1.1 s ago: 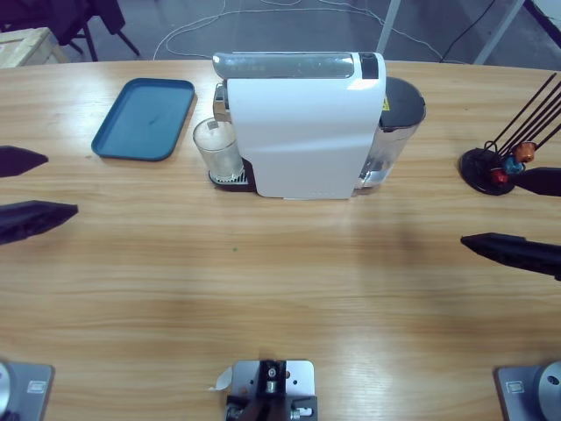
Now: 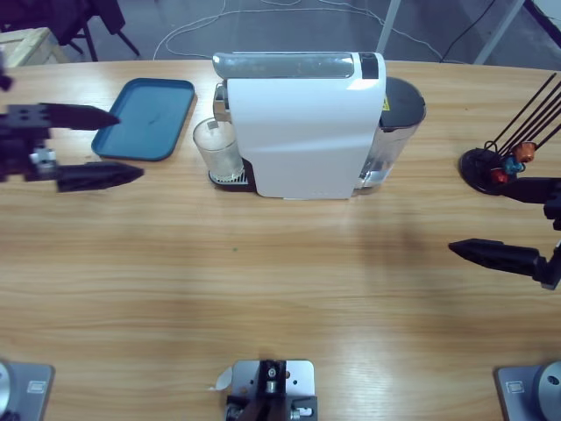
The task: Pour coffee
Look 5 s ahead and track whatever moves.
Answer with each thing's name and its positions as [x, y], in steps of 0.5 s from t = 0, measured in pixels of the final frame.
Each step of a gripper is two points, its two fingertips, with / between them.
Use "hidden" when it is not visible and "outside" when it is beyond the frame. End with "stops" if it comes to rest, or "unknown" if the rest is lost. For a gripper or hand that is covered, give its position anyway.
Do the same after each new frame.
clear glass cup: [219, 150] [219, 150] [219, 150] [219, 150] [219, 150] [215, 150] [183, 133] [135, 112] [123, 113] [133, 103] [135, 103]
left gripper: [120, 120]/[145, 172] [175, 108]/[195, 153] [196, 111]/[213, 155] [208, 112]/[227, 156] [215, 113]/[234, 155] [210, 116]/[228, 150] [178, 99]/[200, 127] [126, 80]/[154, 96] [113, 88]/[140, 95] [123, 83]/[150, 90] [126, 92]/[153, 103]
right gripper: [493, 189]/[448, 246] [479, 196]/[437, 248] [475, 195]/[432, 246] [475, 195]/[432, 246] [474, 196]/[431, 246] [474, 196]/[431, 246] [478, 194]/[435, 246] [486, 191]/[442, 245] stops

